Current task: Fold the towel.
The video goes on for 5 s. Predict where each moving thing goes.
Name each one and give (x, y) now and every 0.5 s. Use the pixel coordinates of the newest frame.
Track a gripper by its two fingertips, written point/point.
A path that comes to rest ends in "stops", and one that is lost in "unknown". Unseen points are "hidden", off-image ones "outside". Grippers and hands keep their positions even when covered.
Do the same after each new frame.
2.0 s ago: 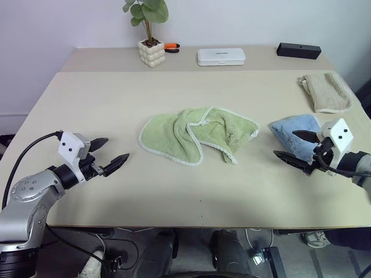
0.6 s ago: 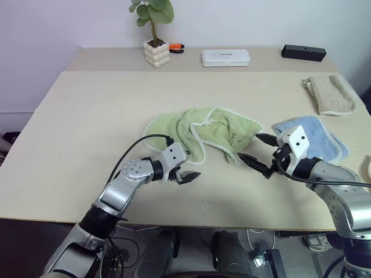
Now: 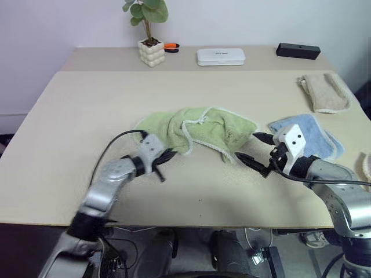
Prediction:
green towel: (195, 131) (184, 135) (181, 135) (174, 112) (156, 54) (168, 130) (168, 149) (166, 152) (165, 154) stops
left gripper: (173, 149)/(177, 152) (147, 160)/(151, 163) (147, 160)/(152, 164) (124, 126)/(129, 129) (69, 42)/(73, 44) (77, 130)/(82, 131) (77, 146)/(83, 146) (82, 150)/(88, 151) (75, 156)/(84, 156) (63, 152)/(85, 152) (141, 151)/(158, 165)
right gripper: (252, 134)/(235, 152) (243, 116)/(240, 118) (243, 122)/(239, 124) (251, 99)/(248, 101) (264, 44)/(261, 48) (259, 129)/(255, 134) (258, 133)/(254, 138) (244, 126)/(241, 130) (245, 124)/(239, 131) (261, 117)/(245, 135) (238, 147)/(235, 155)

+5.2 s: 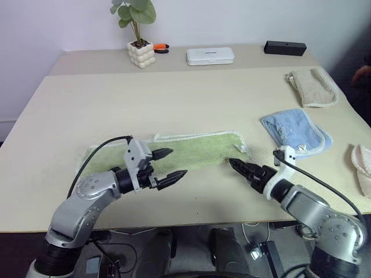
green towel: (162, 154) (172, 153) (207, 152) (188, 157) (186, 157) (185, 157) (185, 157) (185, 157) (173, 156) (158, 155) (155, 155)
left gripper: (173, 150)/(187, 170) (172, 152)/(186, 172) (170, 150)/(184, 168) (170, 151)/(185, 169) (162, 148)/(178, 166) (147, 160)/(166, 173) (130, 175)/(149, 175) (129, 165)/(135, 162) (144, 158)/(148, 157) (163, 153)/(167, 154) (163, 157)/(172, 163)
right gripper: (230, 159)/(231, 163) (246, 145)/(247, 149) (269, 138)/(269, 142) (209, 154)/(207, 156) (221, 138)/(215, 146) (216, 134)/(209, 144) (200, 136)/(196, 156) (192, 142)/(187, 169) (199, 141)/(193, 166) (209, 138)/(201, 161) (213, 139)/(204, 160)

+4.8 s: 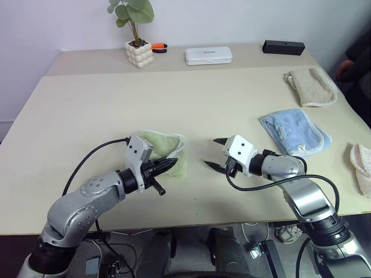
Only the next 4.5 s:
green towel: (155, 155) (154, 155) (154, 156) (154, 157) (154, 156) (144, 145) (102, 131) (54, 140) (57, 141) (49, 145)
left gripper: (173, 158)/(178, 159) (149, 152)/(161, 161) (135, 139)/(144, 143) (125, 149)/(139, 152) (117, 148)/(132, 148) (128, 146)/(132, 145) (88, 137)/(91, 136) (36, 146)/(46, 144) (25, 121)/(61, 116) (112, 134)/(137, 145)
right gripper: (213, 140)/(203, 161) (207, 136)/(199, 153) (179, 134)/(177, 137) (181, 145)/(175, 158) (189, 134)/(180, 161) (190, 142)/(181, 169) (191, 144)/(182, 171) (195, 141)/(186, 168) (219, 128)/(206, 150) (256, 130)/(239, 146)

